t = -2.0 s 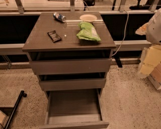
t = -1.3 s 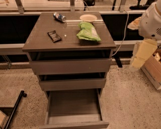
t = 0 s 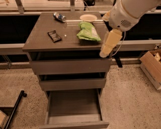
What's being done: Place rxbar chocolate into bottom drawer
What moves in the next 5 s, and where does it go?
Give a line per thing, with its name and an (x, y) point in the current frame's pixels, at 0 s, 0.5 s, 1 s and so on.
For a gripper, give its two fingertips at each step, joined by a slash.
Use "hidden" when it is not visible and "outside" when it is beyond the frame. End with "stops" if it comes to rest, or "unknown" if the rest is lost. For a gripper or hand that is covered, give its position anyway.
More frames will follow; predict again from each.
robot gripper with yellow fingers: (102, 56)/(102, 18) (90, 53)/(93, 21) (82, 51)/(86, 22) (77, 48)/(81, 23) (72, 46)/(75, 22) (69, 45)/(71, 21) (67, 45)/(70, 22) (61, 44)/(65, 21) (56, 43)/(63, 22) (51, 44)/(57, 24) (48, 45)/(53, 29)

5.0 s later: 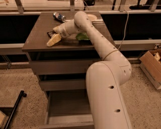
black rxbar chocolate bar: (54, 37) (54, 38) (54, 41) (54, 41) (54, 41) (54, 41) (54, 41) (54, 39) (54, 37) stops
robot gripper with yellow fingers: (48, 45)/(53, 29) (47, 45)/(51, 33) (47, 45)/(49, 36) (47, 44)/(48, 36) (47, 44)/(48, 36) (47, 43)/(48, 36) (47, 43)/(48, 36) (47, 43)/(49, 34) (47, 43)/(53, 30) (47, 44)/(56, 26) (48, 43)/(57, 23)

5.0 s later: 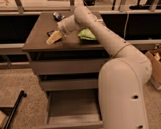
black rxbar chocolate bar: (54, 37) (54, 37) (54, 37) (54, 37) (54, 37) (53, 37) (50, 37) (48, 36) (48, 36) (49, 35) (51, 35)
robot gripper with yellow fingers: (48, 43)/(57, 23) (48, 43)/(60, 23) (49, 44)/(61, 24) (49, 45)/(61, 27) (50, 44)/(60, 30) (50, 43)/(57, 33) (51, 42)/(54, 36) (52, 38)/(52, 36) (50, 35)/(50, 34) (48, 31)/(48, 30) (44, 26)/(44, 24)

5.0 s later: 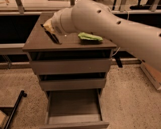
black rxbar chocolate bar: (51, 35) (51, 44) (55, 54) (64, 69) (74, 74) (78, 81) (83, 88) (81, 90) (80, 92) (79, 99) (80, 105)
robot gripper with yellow fingers: (44, 26)/(44, 24) (46, 35)/(46, 34) (52, 47)/(52, 46) (64, 61)/(64, 60) (74, 68)/(74, 66) (78, 77)/(79, 75) (83, 86)/(83, 84) (82, 87)/(82, 86) (79, 90)/(80, 89) (79, 96)/(79, 95) (79, 102)/(79, 101)

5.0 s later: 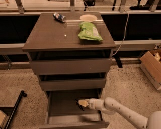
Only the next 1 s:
black rxbar chocolate bar: (80, 105) (79, 111) (80, 112)
robot gripper with yellow fingers: (79, 102)/(79, 101) (80, 108)/(80, 107) (80, 110)/(80, 109)

